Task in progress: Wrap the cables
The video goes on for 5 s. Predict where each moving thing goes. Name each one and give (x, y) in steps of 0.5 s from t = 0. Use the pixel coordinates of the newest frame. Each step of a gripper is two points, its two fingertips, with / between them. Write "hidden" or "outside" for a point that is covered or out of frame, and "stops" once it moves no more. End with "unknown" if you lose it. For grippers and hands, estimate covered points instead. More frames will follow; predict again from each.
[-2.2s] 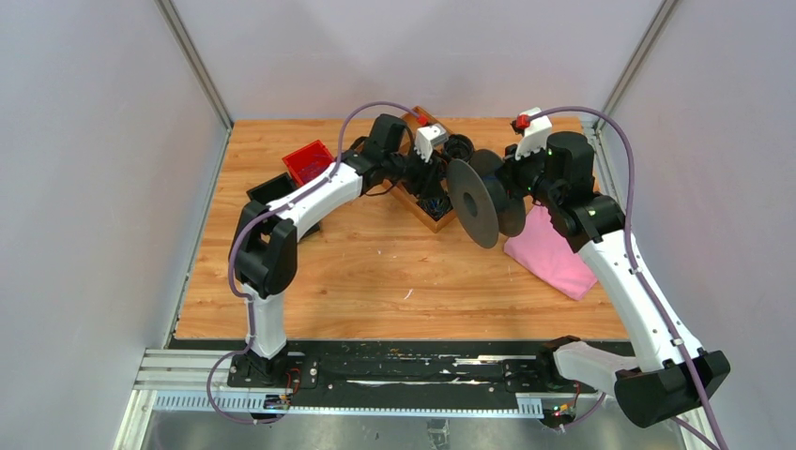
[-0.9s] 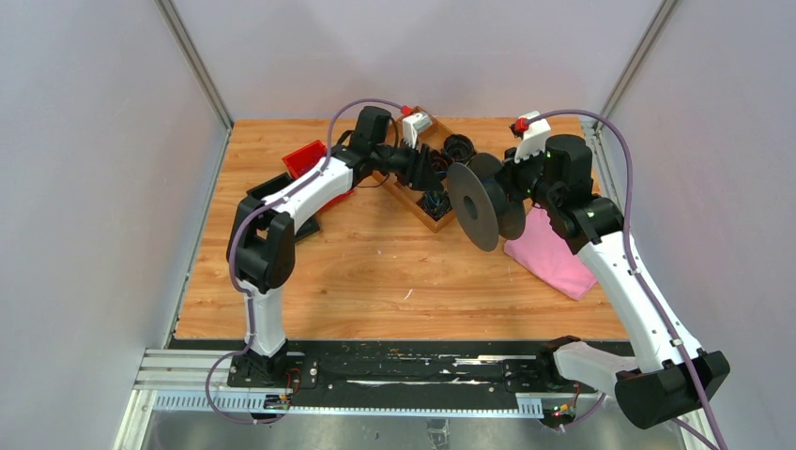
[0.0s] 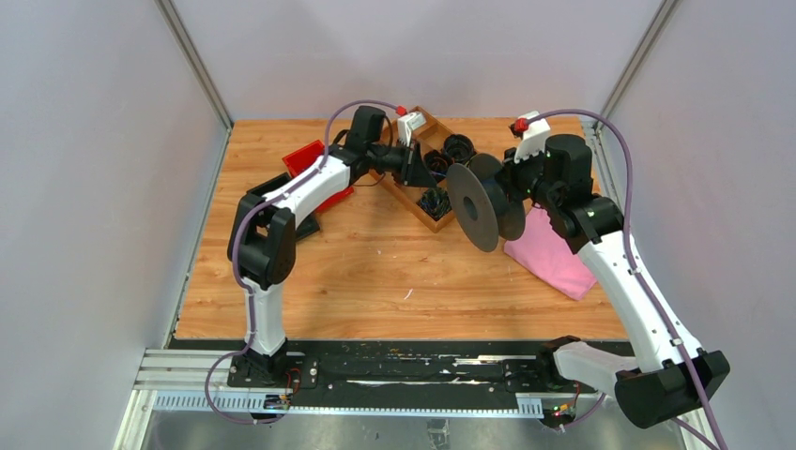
dark grey cable spool: (485, 201) (482, 188) (486, 181) (490, 174) (493, 171) (497, 172) (500, 178) (502, 182) (503, 192) stops
robot's left gripper: (436, 184)/(436, 184) (438, 196)/(438, 196) (452, 206)/(452, 206) (462, 221)/(463, 221) (471, 225)/(472, 226) (484, 235)/(484, 236) (493, 235)/(493, 235) (499, 227)/(499, 227) (509, 210)/(509, 210) (496, 215)/(498, 215) (463, 202)/(465, 207)
robot's right gripper: (496, 175)/(498, 174) (494, 161)/(496, 161) (503, 153)/(504, 153) (511, 148)/(512, 148) (514, 146)/(516, 146) (518, 150)/(520, 150) (522, 154)/(523, 154) (522, 156)/(523, 156) (518, 166)/(520, 166) (519, 163)/(521, 163) (513, 168)/(515, 168)

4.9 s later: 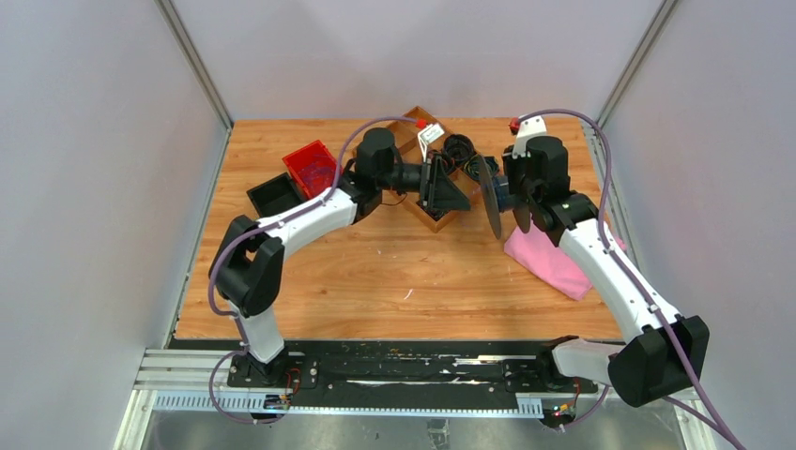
dark grey cable spool: (504, 195) (499, 192) (499, 173) (496, 163) (494, 167) (493, 168) (497, 167) (502, 165) (508, 156) (510, 169) (512, 182)
robot's left gripper: (468, 203)/(471, 207) (441, 202)/(447, 215) (436, 221)/(444, 234) (455, 213)/(464, 228) (468, 211)/(477, 216) (474, 211)/(482, 211) (480, 203)/(480, 203) (458, 196)/(458, 196) (481, 219)/(481, 219) (492, 225)/(492, 225) (489, 200)/(489, 200)
robot's right gripper: (515, 168)/(516, 168) (510, 168)/(511, 168) (513, 142)/(515, 142) (512, 134)/(514, 133) (510, 137)/(511, 137) (509, 138)/(510, 138) (511, 140)/(513, 139) (522, 137)/(524, 136) (527, 129)/(528, 129) (525, 144)/(527, 144) (524, 156)/(525, 156)

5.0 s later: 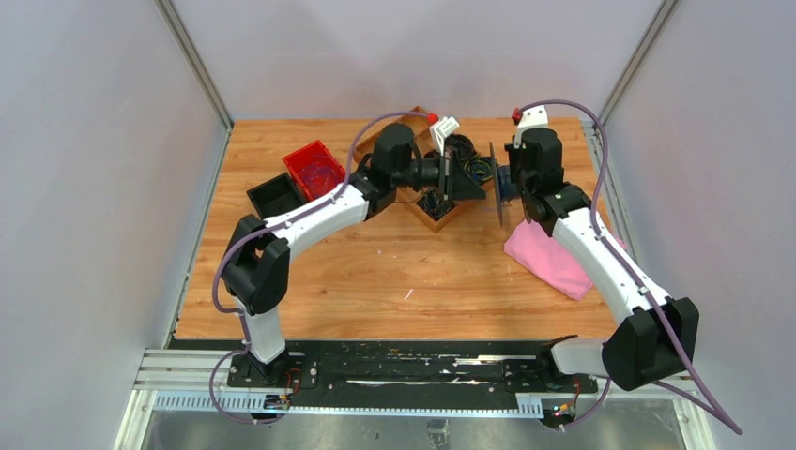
dark grey cable spool: (512, 183) (509, 190) (486, 208) (469, 210) (466, 195) (464, 188) (469, 181) (473, 177) (474, 173) (477, 166) (486, 163)
robot's left gripper: (485, 195)/(485, 195) (472, 155)/(472, 155) (458, 134)/(458, 134) (431, 129)/(431, 129) (423, 169)/(423, 169) (433, 181)/(433, 181) (442, 193)/(442, 193) (449, 195)/(451, 195) (452, 198)/(457, 198) (453, 204)/(458, 204) (436, 218)/(445, 219)
robot's right gripper: (524, 158)/(525, 157) (517, 166)/(519, 166) (491, 182)/(492, 181) (474, 185)/(475, 185) (477, 167)/(478, 166) (474, 159)/(475, 158) (484, 153)/(486, 153) (489, 148)/(490, 148) (490, 145)/(492, 145) (495, 138)/(496, 138) (506, 136)/(507, 136)

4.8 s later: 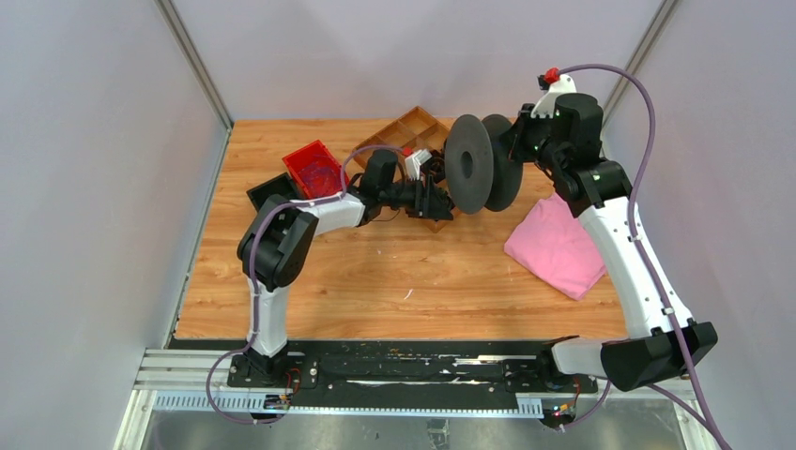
dark grey cable spool: (483, 163) (494, 164) (499, 164) (479, 172) (467, 180) (458, 187) (464, 189) (482, 206) (491, 225) stops
robot's left gripper: (445, 216)/(453, 216) (424, 206)/(435, 211) (410, 197)/(421, 204) (421, 177)/(426, 194) (418, 180)/(420, 202) (418, 175)/(418, 196) (401, 154)/(405, 168) (384, 151)/(394, 165) (389, 169)/(399, 186) (412, 182)/(417, 199) (434, 206)/(438, 227)
robot's right gripper: (502, 136)/(503, 136) (514, 138)/(515, 138) (519, 138)/(520, 138) (503, 145)/(504, 145) (482, 164)/(483, 165) (479, 165)/(480, 165) (484, 165)/(485, 165) (495, 174)/(496, 174) (492, 196)/(493, 195) stops

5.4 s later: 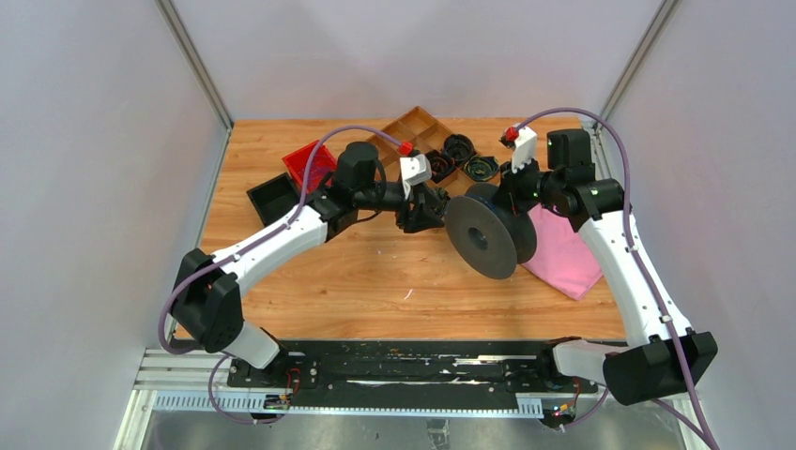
dark grey cable spool: (490, 231) (490, 231) (485, 234) (480, 204) (476, 173) (472, 162) (470, 161) (467, 163) (464, 166) stops
robot's left gripper: (442, 205)/(445, 223) (447, 214)/(447, 220) (433, 206)/(433, 206) (412, 192)/(412, 192) (429, 200)/(429, 200) (441, 191)/(441, 191) (440, 186)/(440, 186) (436, 185)/(436, 185) (442, 186)/(442, 186) stops
robot's right gripper: (492, 199)/(493, 199) (492, 199)/(493, 199) (489, 202)/(490, 201) (491, 173)/(492, 173) (496, 145)/(497, 145) (496, 138)/(497, 138) (494, 139)/(495, 139) (490, 140)/(491, 141) (486, 146)/(487, 146) stops

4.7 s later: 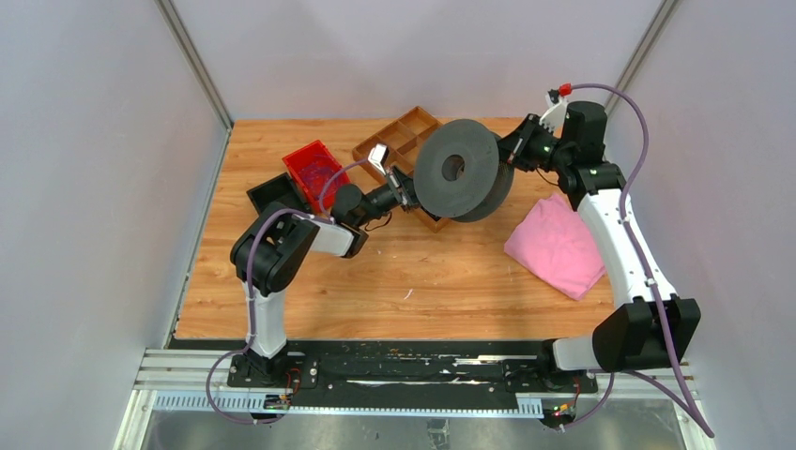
dark grey cable spool: (464, 170) (466, 172) (469, 173) (472, 172) (476, 169) (499, 155) (491, 199) (466, 227) (446, 249) (425, 264) (420, 265)
robot's left gripper: (445, 187)/(445, 187) (449, 193)/(449, 193) (450, 197)/(450, 196) (450, 199)/(450, 196) (451, 203)/(451, 200) (424, 205)/(428, 204) (404, 183)/(410, 185) (374, 161)/(383, 165) (365, 162)/(377, 168) (364, 166)/(376, 173) (363, 168)/(376, 176)
robot's right gripper: (486, 149)/(487, 150) (488, 150)/(489, 150) (490, 151)/(490, 151) (491, 149)/(492, 149) (497, 146)/(498, 146) (522, 128)/(523, 129) (508, 172)/(509, 172) (478, 198)/(479, 198) (459, 223)/(460, 223) (437, 238)/(438, 239) (433, 241)/(433, 241)

